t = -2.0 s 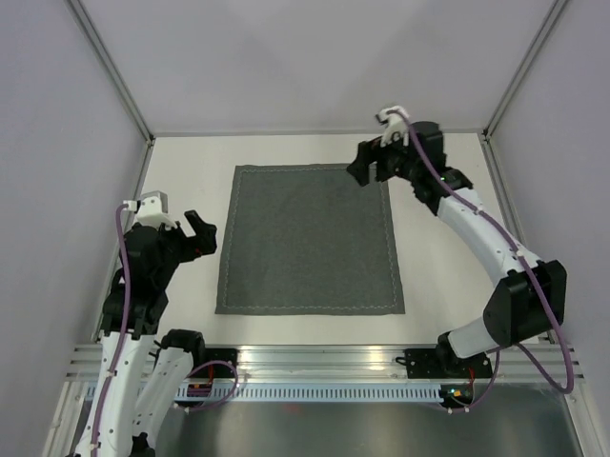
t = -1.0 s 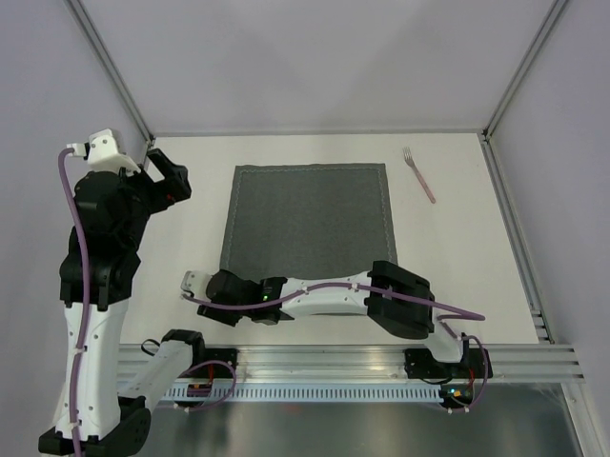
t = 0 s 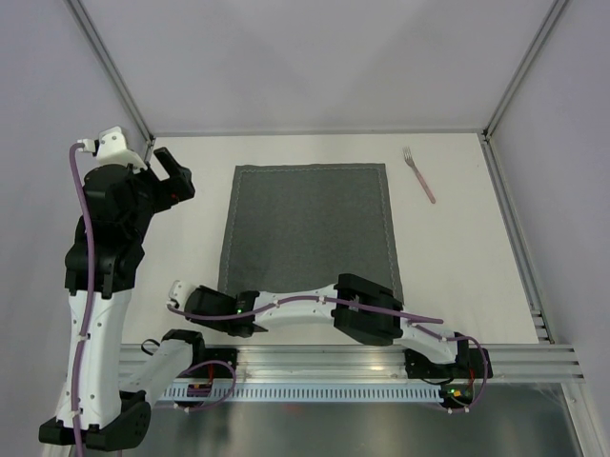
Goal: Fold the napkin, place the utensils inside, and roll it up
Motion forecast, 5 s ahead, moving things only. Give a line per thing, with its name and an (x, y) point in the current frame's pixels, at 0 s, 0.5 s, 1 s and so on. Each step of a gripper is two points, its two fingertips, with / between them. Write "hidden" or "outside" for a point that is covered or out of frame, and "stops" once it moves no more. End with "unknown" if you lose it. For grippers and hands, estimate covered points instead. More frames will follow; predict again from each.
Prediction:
grey cloth napkin: (310, 239) (310, 239) (310, 239) (310, 239) (310, 239) (309, 240) (301, 249) (296, 253) (298, 252) (304, 247) (313, 238)
robot's right gripper: (212, 314)/(217, 302) (212, 315)/(217, 303) (212, 315)/(217, 304) (212, 312)/(217, 302) (215, 310)/(219, 302) (217, 307)/(217, 307) (204, 318)/(204, 318) (200, 314)/(200, 314) (223, 285)/(223, 285) (246, 242)/(246, 242) (291, 204)/(291, 204)

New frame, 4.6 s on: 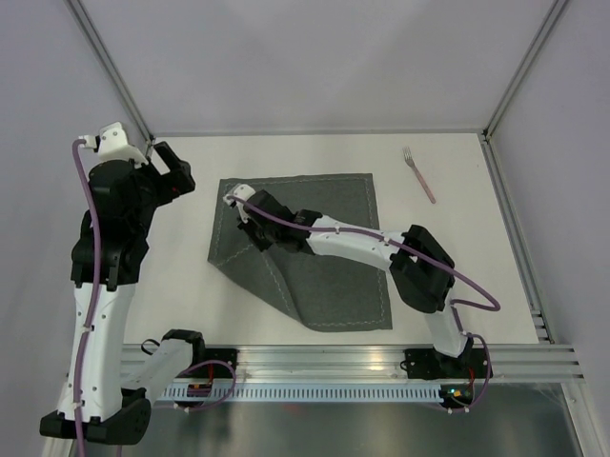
grey cloth napkin: (305, 246) (314, 237) (318, 232) (321, 230) (322, 228) stops
robot's left gripper: (150, 177)/(187, 164) (161, 176)/(196, 164) (164, 179)/(199, 167) (167, 179)/(201, 167) (168, 178)/(202, 166) (171, 179)/(204, 168) (173, 181)/(206, 170) stops
robot's right gripper: (253, 235)/(253, 235) (296, 202)/(296, 202) (319, 187)/(319, 187) (335, 178)/(335, 178) (346, 171)/(346, 171) (354, 166)/(354, 166) (359, 164)/(359, 164) (360, 163)/(360, 163) (363, 166)/(363, 166) (364, 165)/(364, 165) (364, 161)/(364, 161)

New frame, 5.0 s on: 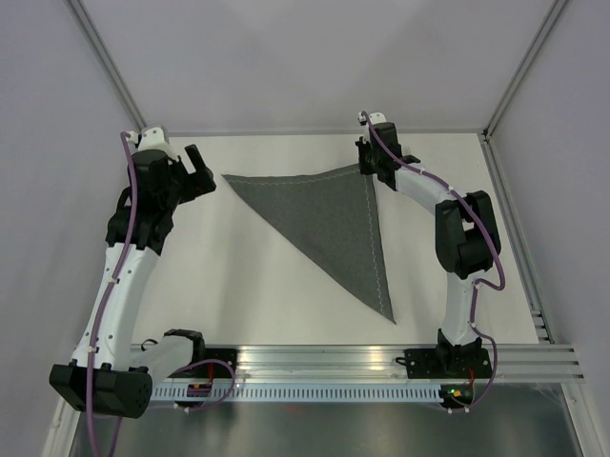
robot's left gripper: (177, 183)/(210, 173) (178, 184)/(211, 173) (179, 187)/(212, 176) (186, 193)/(216, 181) (191, 199)/(221, 188) (196, 200)/(224, 189) stops
robot's right gripper: (364, 161)/(364, 161) (366, 161)/(366, 161) (367, 165)/(367, 165) (363, 168)/(377, 165) (423, 154)/(436, 153) (420, 175)/(434, 171) (422, 176)/(435, 173) (419, 175)/(432, 171) (414, 177)/(426, 173) (418, 177)/(418, 177) (416, 175)/(416, 175)

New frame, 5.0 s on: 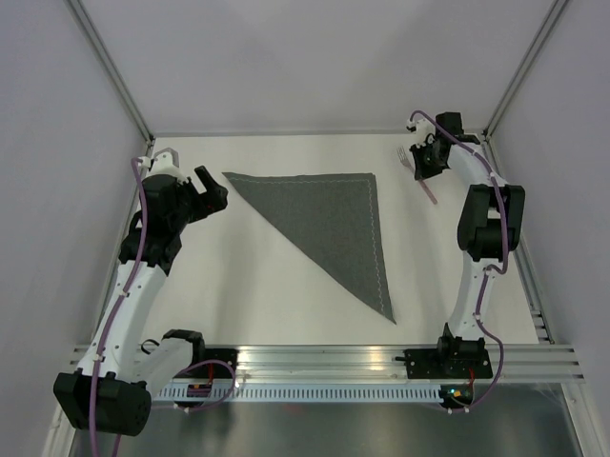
pink-handled fork: (417, 175) (357, 200) (310, 227) (301, 234) (293, 232) stops
robot's left gripper: (196, 200)/(225, 190) (197, 201)/(226, 190) (196, 198)/(225, 188) (196, 198)/(225, 188) (196, 198)/(225, 188) (196, 198)/(225, 188) (196, 198)/(225, 188) (196, 198)/(225, 187) (195, 193)/(224, 183) (233, 196)/(258, 200) (334, 284)/(350, 310)
robot's right gripper: (417, 176)/(417, 176) (358, 201)/(359, 201) (310, 229)/(311, 228) (302, 235)/(303, 235) (294, 231)/(294, 231) (295, 235)/(295, 235) (295, 235)/(295, 235) (294, 236)/(295, 234) (288, 240)/(299, 229) (321, 175)/(340, 166) (424, 163)/(445, 165)

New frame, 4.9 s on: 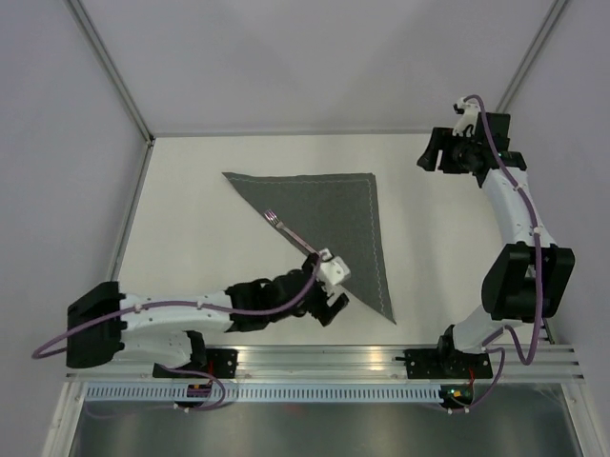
grey cloth napkin: (325, 227) (325, 227) (325, 227) (325, 227) (325, 227) (325, 227) (325, 227) (323, 223) (321, 217) (315, 210) (312, 207)
robot's left gripper: (328, 276)/(346, 302) (375, 298)/(387, 326) (388, 303)/(396, 328) (395, 308)/(401, 329) (392, 311)/(398, 333) (391, 310)/(395, 322) (392, 313)/(392, 314) (385, 279)/(385, 279) (353, 242)/(353, 242) (310, 213)/(310, 213) (287, 203)/(287, 203)
robot's right gripper: (418, 161)/(439, 162) (432, 166)/(451, 169) (440, 168)/(457, 172) (442, 169)/(459, 172) (442, 169)/(458, 173) (442, 170)/(457, 173) (442, 171)/(458, 174) (442, 172)/(457, 175) (443, 167)/(459, 170) (439, 167)/(454, 170) (430, 168)/(446, 170)

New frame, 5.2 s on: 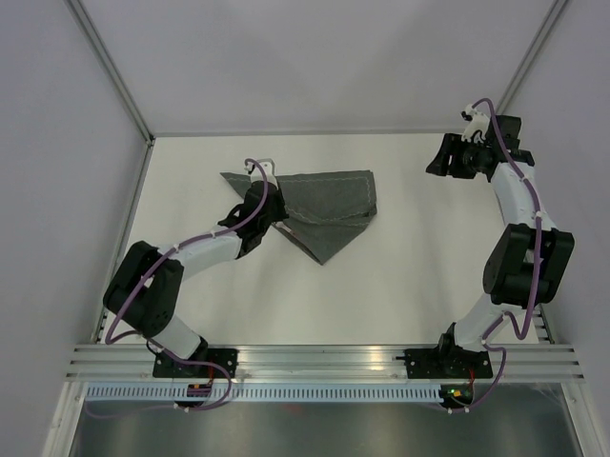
robot's left gripper: (283, 201)/(283, 201) (277, 199)/(277, 199) (274, 204)/(274, 204) (263, 211)/(281, 206) (234, 191)/(253, 181) (224, 189)/(240, 175) (225, 186)/(235, 176) (224, 181)/(230, 175) (227, 178)/(227, 177) (239, 174)/(239, 174) (270, 176)/(270, 176)
robot's right gripper: (428, 169)/(444, 170) (426, 170)/(441, 170) (422, 172)/(438, 172) (411, 178)/(427, 176) (387, 189)/(402, 184) (385, 194)/(398, 189) (386, 196)/(397, 192) (386, 196)/(396, 193) (386, 197)/(396, 194) (386, 197)/(396, 194) (387, 204)/(397, 200)

